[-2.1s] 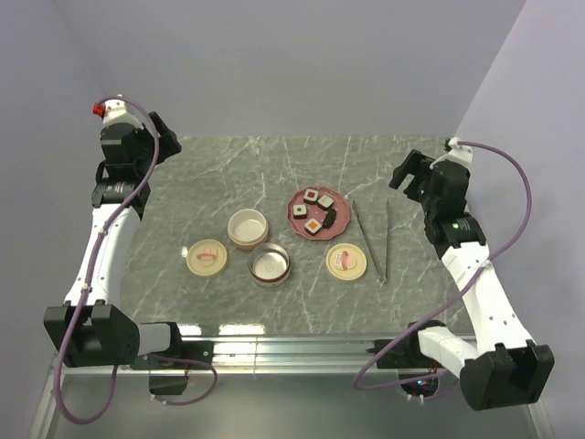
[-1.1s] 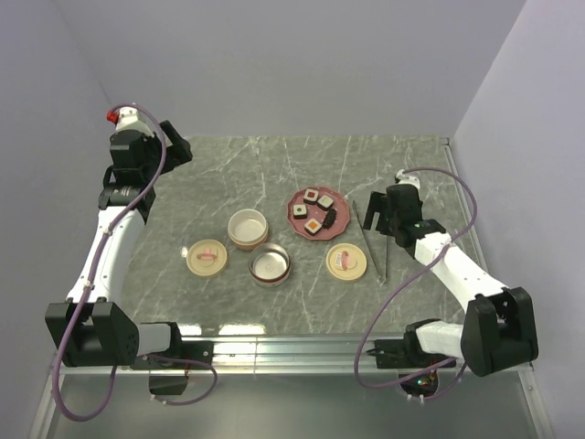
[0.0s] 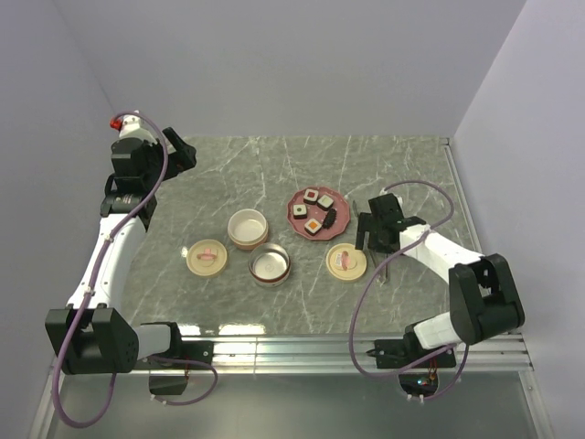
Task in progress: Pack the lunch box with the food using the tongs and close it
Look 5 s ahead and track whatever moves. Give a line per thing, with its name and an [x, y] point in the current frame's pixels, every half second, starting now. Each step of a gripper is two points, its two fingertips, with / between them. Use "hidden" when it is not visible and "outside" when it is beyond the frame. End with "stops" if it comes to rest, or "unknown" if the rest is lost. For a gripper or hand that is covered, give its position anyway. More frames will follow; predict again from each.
metal tongs: [376, 241] [376, 241] [375, 238] [375, 232] [373, 216] [370, 203] [356, 200] [346, 207] [346, 214] [344, 220] [343, 226]
robot's right gripper: [362, 246]/[390, 250] [361, 245]/[388, 248] [363, 247]/[388, 252] [369, 240]/[380, 242] [370, 226]/[379, 227] [368, 210]/[378, 211] [354, 204]/[364, 204] [348, 212]/[358, 212] [345, 223]/[356, 222] [343, 229]/[355, 228] [342, 236]/[354, 235]

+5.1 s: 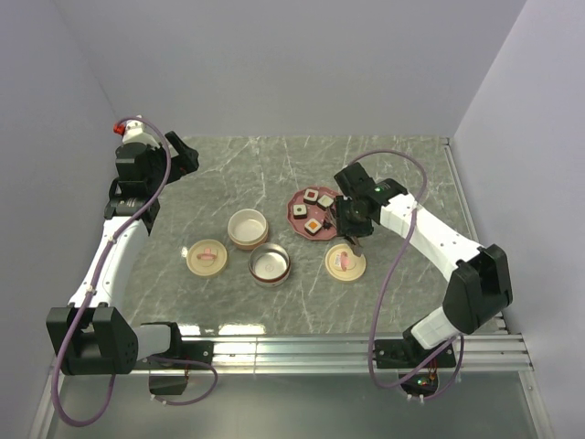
metal tongs: [343, 227] [341, 230] [342, 232] [347, 220] [333, 222] [306, 223] [288, 223] [283, 226] [280, 229] [279, 227] [277, 220]
black spiky sea cucumber: [329, 219] [330, 218] [330, 214] [333, 198] [314, 201] [280, 205] [258, 209] [254, 218] [255, 228] [255, 227] [254, 220]
robot's right gripper: [341, 237]/[353, 236] [337, 239]/[349, 239] [344, 241]/[345, 241] [348, 226]/[350, 226] [341, 227]/[343, 226] [310, 225]/[312, 224] [290, 235]/[293, 233] [286, 234]/[289, 232] [282, 238]/[289, 233] [281, 235]/[288, 230] [275, 227]/[283, 223]

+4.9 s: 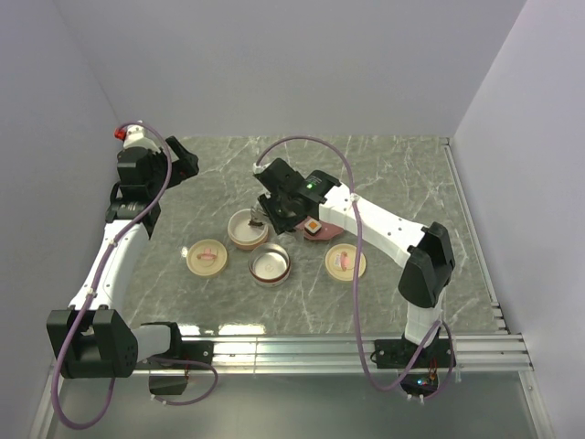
metal tongs: [278, 222] [273, 216] [272, 215] [275, 211] [296, 218] [317, 225] [327, 231] [326, 233] [325, 236] stops
robot's right gripper: [277, 230]/[284, 225] [271, 223]/[279, 219] [269, 225]/[279, 219] [273, 220]/[283, 214] [301, 213]/[311, 208] [327, 233]/[338, 229] [328, 241]/[340, 236] [325, 243]/[338, 239] [326, 245]/[338, 240] stops

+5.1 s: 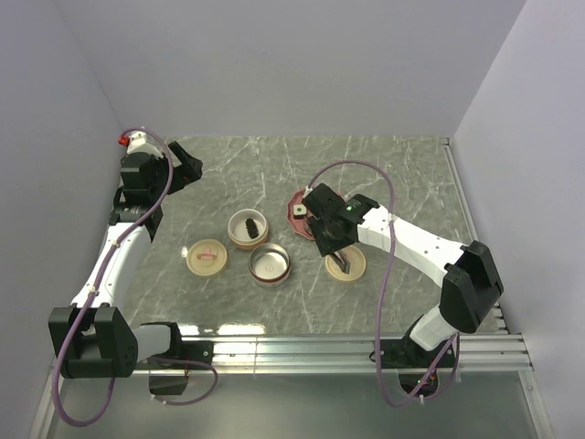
metal tongs: [324, 241] [326, 241] [328, 238] [329, 234] [328, 231] [327, 227] [328, 225] [327, 227] [325, 228] stops
robot's right gripper: [326, 251]/[338, 246] [329, 255]/[338, 251] [331, 255]/[338, 251] [330, 237]/[336, 235] [331, 239]/[339, 236] [330, 239]/[340, 235] [327, 235]/[338, 231] [324, 234]/[336, 230] [324, 238]/[336, 233] [323, 243]/[335, 237] [326, 242]/[333, 239]

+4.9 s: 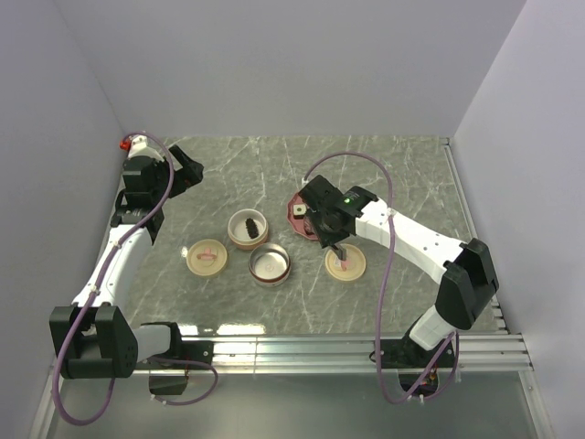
metal tongs: [324, 231] [315, 234] [301, 240] [293, 255] [292, 259] [292, 260] [292, 249] [316, 204] [311, 200] [309, 206] [308, 209]
sushi piece with orange centre: [311, 226] [300, 226] [281, 230] [270, 247] [272, 255] [270, 268] stops
robot's right gripper: [326, 242]/[333, 239] [324, 228]/[331, 225] [304, 243]/[310, 238] [296, 259]/[302, 254] [296, 263]/[304, 256] [295, 266]/[305, 257] [296, 257]/[306, 248] [317, 212]/[329, 207] [313, 212]/[324, 206] [310, 218]/[321, 213] [309, 220]/[320, 214]

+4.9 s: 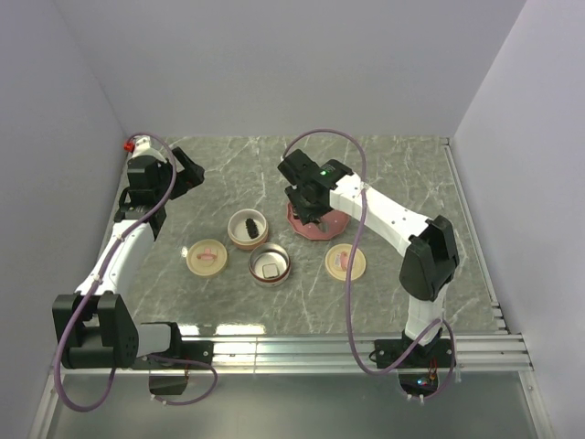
metal tongs: [308, 208] [308, 215] [308, 218] [309, 221] [309, 224] [310, 224] [314, 207] [302, 205] [273, 221] [268, 230] [267, 235]
sushi piece with green centre: [300, 211] hidden hidden hidden hidden hidden hidden [283, 188] [247, 206] [242, 218] [242, 225]
robot's right gripper: [309, 220]/[320, 214] [309, 226]/[320, 220] [308, 229]/[319, 223] [310, 233]/[321, 227] [310, 237]/[320, 231] [313, 236]/[320, 232] [322, 215]/[330, 211] [302, 210]/[310, 206] [277, 226]/[284, 220] [272, 237]/[279, 231] [270, 240]/[277, 234]

